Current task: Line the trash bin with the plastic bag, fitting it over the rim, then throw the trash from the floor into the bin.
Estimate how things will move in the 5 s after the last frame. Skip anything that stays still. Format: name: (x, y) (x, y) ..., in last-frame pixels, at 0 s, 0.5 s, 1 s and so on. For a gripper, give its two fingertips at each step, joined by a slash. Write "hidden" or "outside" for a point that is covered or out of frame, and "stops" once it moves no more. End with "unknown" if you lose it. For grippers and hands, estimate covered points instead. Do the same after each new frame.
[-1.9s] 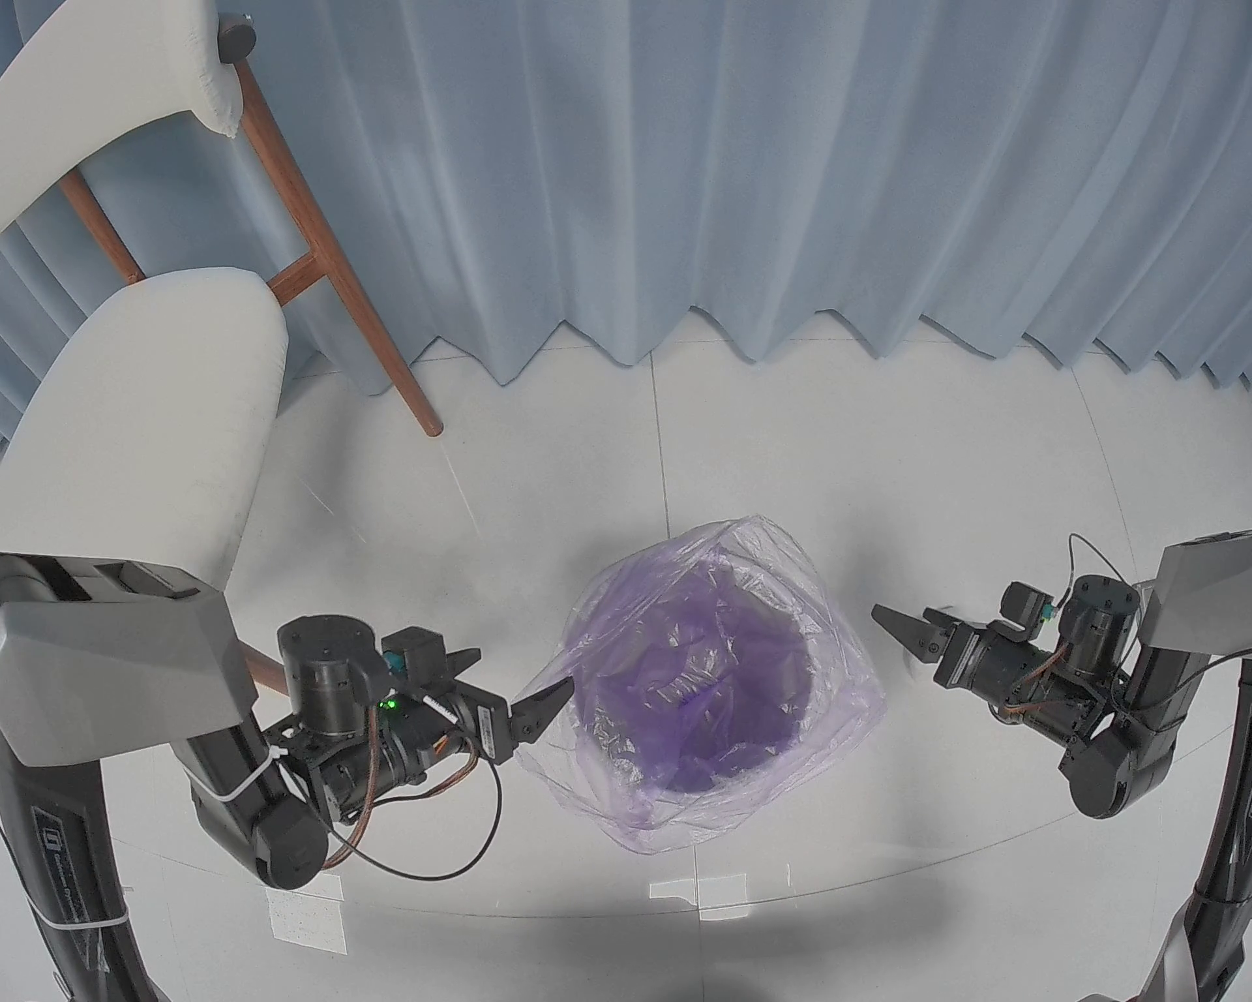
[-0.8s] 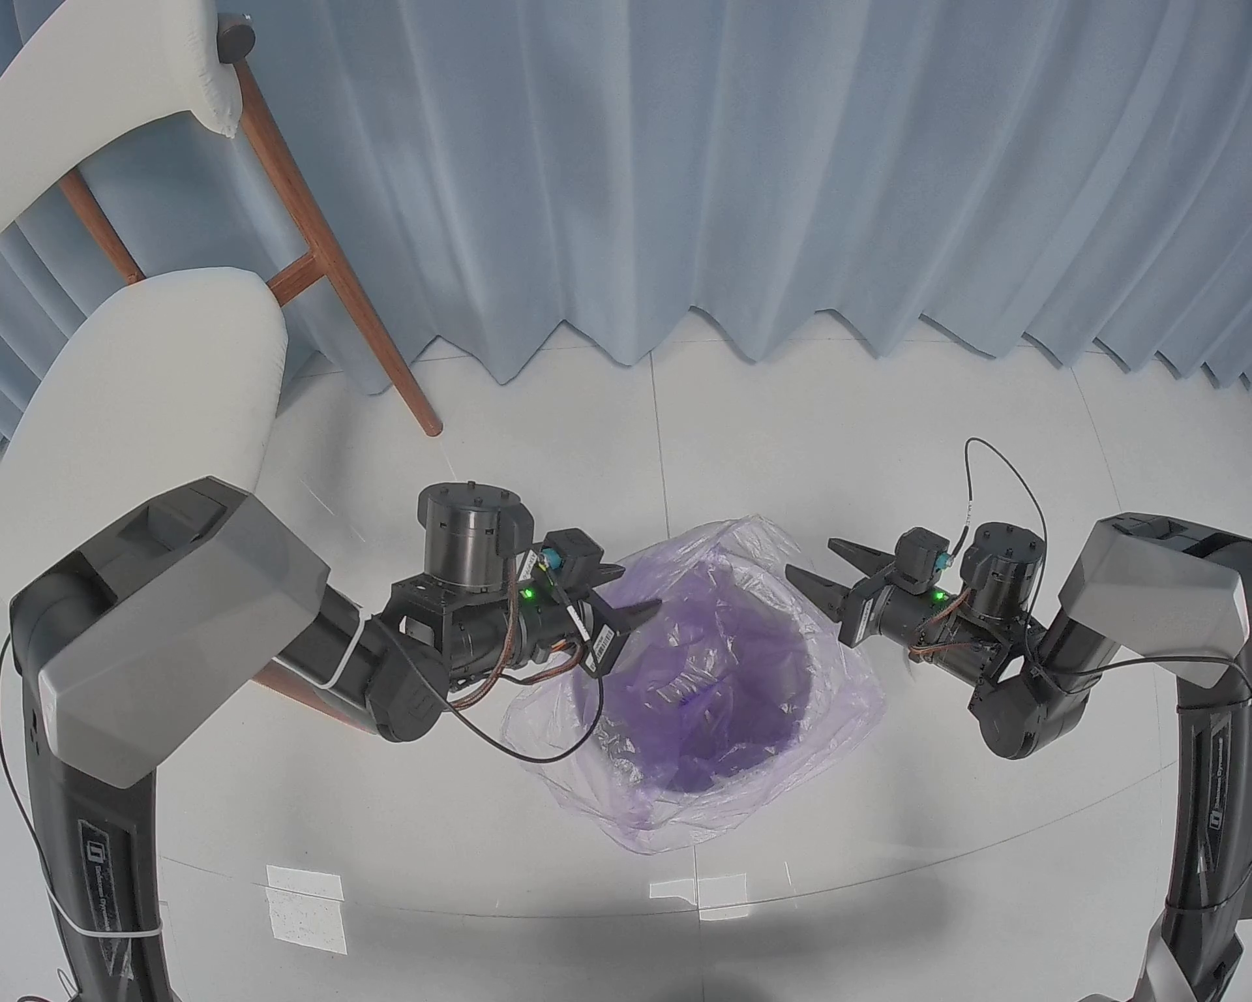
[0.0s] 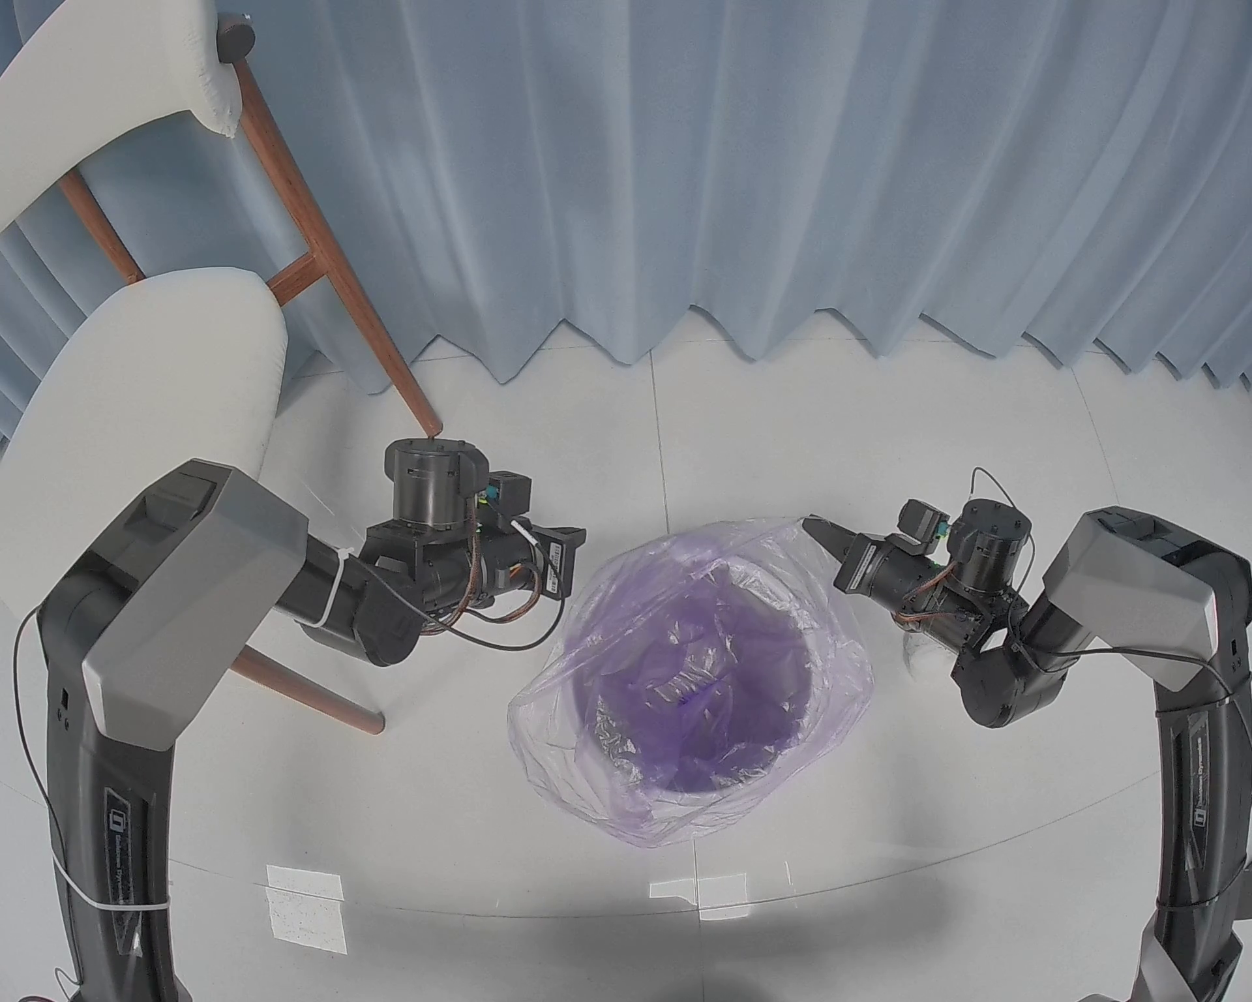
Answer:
robot's left gripper: (578, 537)/(582, 539) (646, 572)/(660, 585) (612, 571)/(679, 643) (612, 550)/(616, 553) (605, 545)/(609, 546) (593, 603)/(597, 602) (584, 575)/(588, 573) (524, 590)/(598, 560) (468, 599)/(551, 563) (376, 580)/(456, 537) (328, 568)/(402, 521)
robot's right gripper: (808, 527)/(811, 528) (799, 537)/(802, 537) (791, 537)/(794, 537) (789, 538)/(792, 538) (791, 556)/(794, 556) (791, 576)/(794, 576) (788, 570)/(792, 570) (807, 567)/(848, 584) (905, 584)/(945, 605) (982, 602)/(1029, 634) (971, 632)/(1017, 662)

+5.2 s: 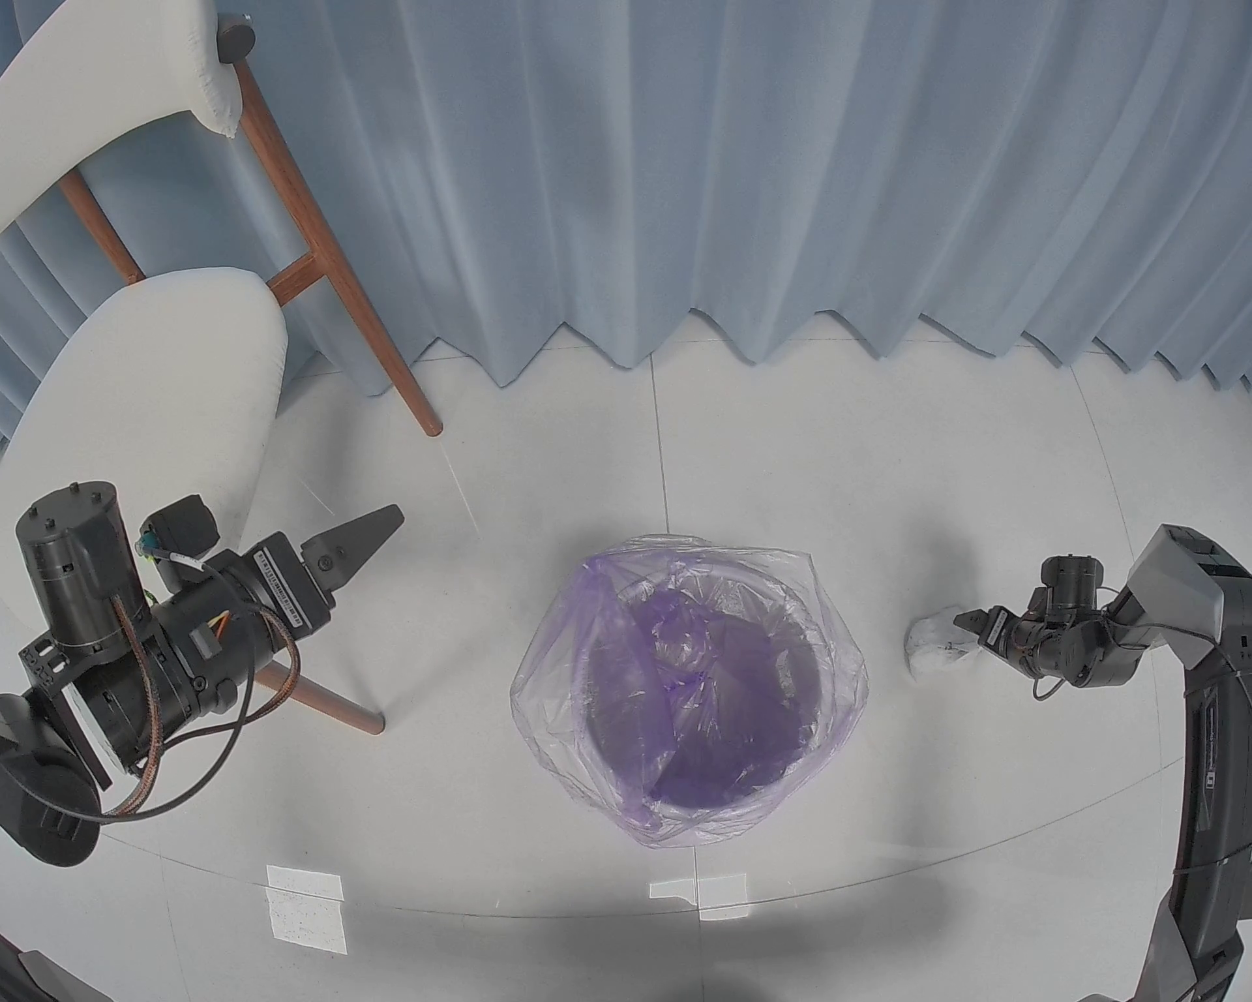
crumpled white trash: (949, 640) (950, 639) (968, 617) (982, 584) (939, 591) (871, 617) (772, 655) (746, 674) (721, 693) stops
robot's left gripper: (322, 564)/(397, 520) (294, 570)/(367, 527) (253, 571)/(328, 541) (171, 598)/(245, 593) (61, 691)/(133, 707) (74, 840)/(166, 890) (59, 840)/(153, 893) (46, 831)/(136, 879) stops
robot's right gripper: (959, 625)/(1006, 655) (958, 640)/(963, 643) (1003, 605)/(1007, 608) (1007, 565)/(1012, 567) (963, 560)/(969, 556) (891, 593)/(897, 588) (773, 633)/(779, 627) (734, 659)/(740, 654) (706, 677)/(773, 617) (917, 583)/(989, 527) (1113, 697)/(1176, 642)

